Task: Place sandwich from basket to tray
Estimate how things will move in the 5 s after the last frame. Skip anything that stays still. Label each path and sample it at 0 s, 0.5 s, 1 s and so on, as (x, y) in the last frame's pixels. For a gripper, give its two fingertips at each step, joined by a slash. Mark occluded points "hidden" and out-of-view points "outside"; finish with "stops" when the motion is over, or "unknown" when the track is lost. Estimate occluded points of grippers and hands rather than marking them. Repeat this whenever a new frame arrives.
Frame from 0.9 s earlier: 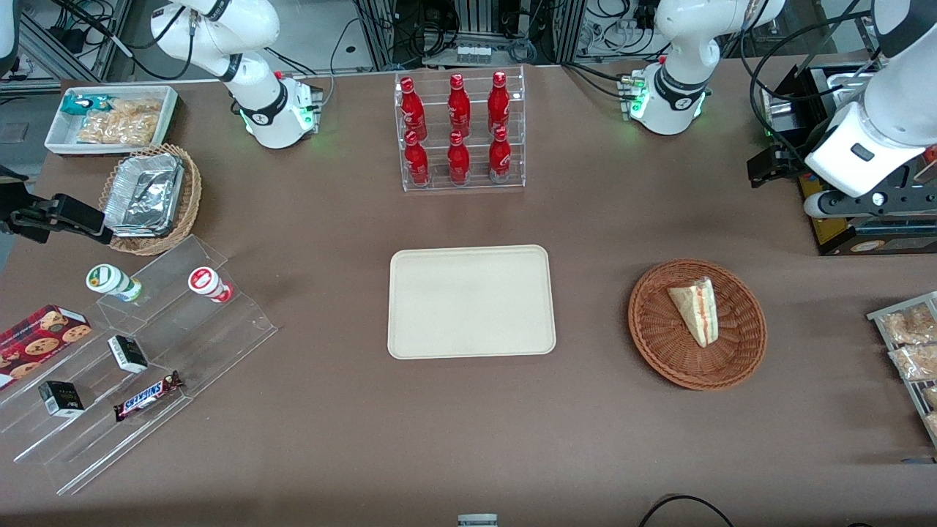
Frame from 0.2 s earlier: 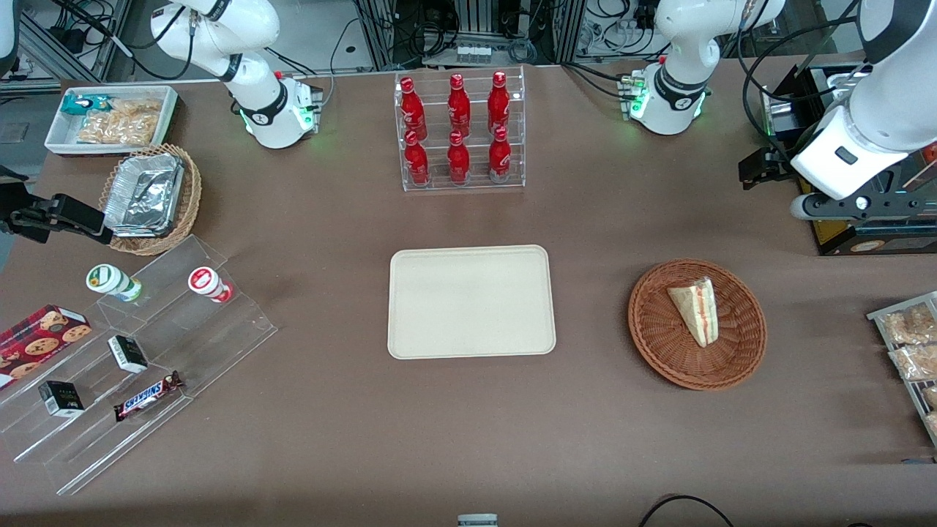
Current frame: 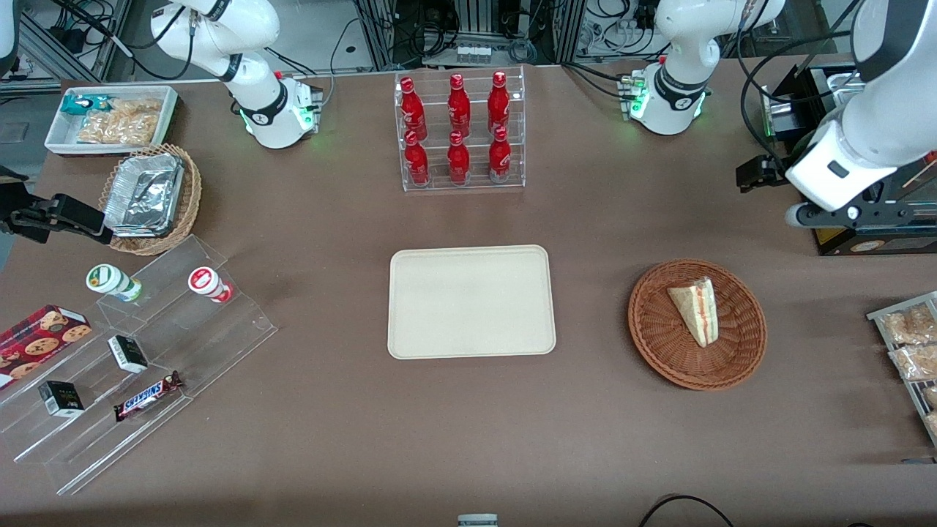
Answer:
wrapped triangular sandwich: (695, 310) (695, 310) (695, 310) (695, 311) (695, 313) (697, 314) (614, 311) (524, 304) (493, 302) stops
gripper: (745, 188)/(805, 187) (716, 254)/(763, 247) (690, 288)/(729, 275) (676, 298)/(712, 285) (680, 299)/(701, 291) (691, 299)/(699, 296) (621, 291)/(628, 290) (504, 272)/(510, 271) (487, 285)/(495, 284) (473, 298)/(510, 294) (555, 299)/(603, 286)

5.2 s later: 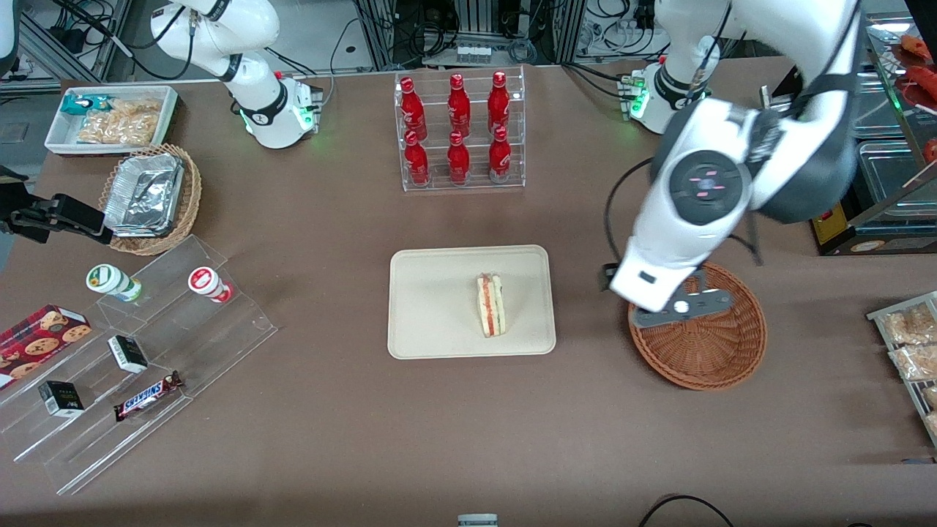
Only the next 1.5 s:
gripper: (619, 286)/(672, 274) (701, 239)/(757, 227) (747, 218)/(806, 205) (755, 214)/(815, 204)

